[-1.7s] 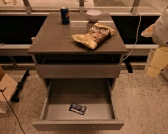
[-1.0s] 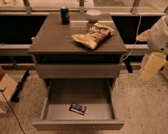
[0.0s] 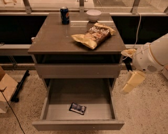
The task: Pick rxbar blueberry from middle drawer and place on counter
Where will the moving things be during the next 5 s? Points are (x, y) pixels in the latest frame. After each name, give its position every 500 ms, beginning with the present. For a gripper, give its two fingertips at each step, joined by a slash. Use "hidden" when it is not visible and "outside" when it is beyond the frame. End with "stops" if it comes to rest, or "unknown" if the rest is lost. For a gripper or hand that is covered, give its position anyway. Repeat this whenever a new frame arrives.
robot gripper: (121, 53)/(122, 93) (114, 59)/(112, 97) (105, 67)/(101, 101) (99, 72)/(93, 103) (96, 73)/(89, 103) (92, 76)/(83, 104) (88, 79)/(79, 106) (85, 82)/(76, 108) (82, 85)/(73, 109) (79, 88)/(71, 111) (78, 91)/(70, 114)

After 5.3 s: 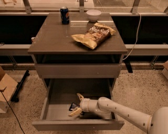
dark blue rxbar: (78, 109) (78, 109) (78, 109) (78, 111) (77, 111) (79, 104) (82, 98) (85, 88) (86, 71) (82, 49) (74, 37)
robot gripper: (77, 94)/(69, 115) (77, 96)/(69, 115) (75, 99)/(69, 112) (73, 102)/(70, 109) (71, 105)/(70, 109) (71, 98)/(71, 100) (73, 91)/(73, 93) (75, 83)/(75, 85) (75, 66)/(75, 68) (69, 44)/(70, 47) (62, 32)/(62, 35)

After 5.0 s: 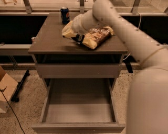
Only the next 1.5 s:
dark blue rxbar: (74, 37) (69, 37) (66, 35) (65, 41)
robot gripper: (62, 32)/(62, 35) (58, 33)/(58, 35) (55, 30)/(55, 32) (55, 25)/(54, 38)

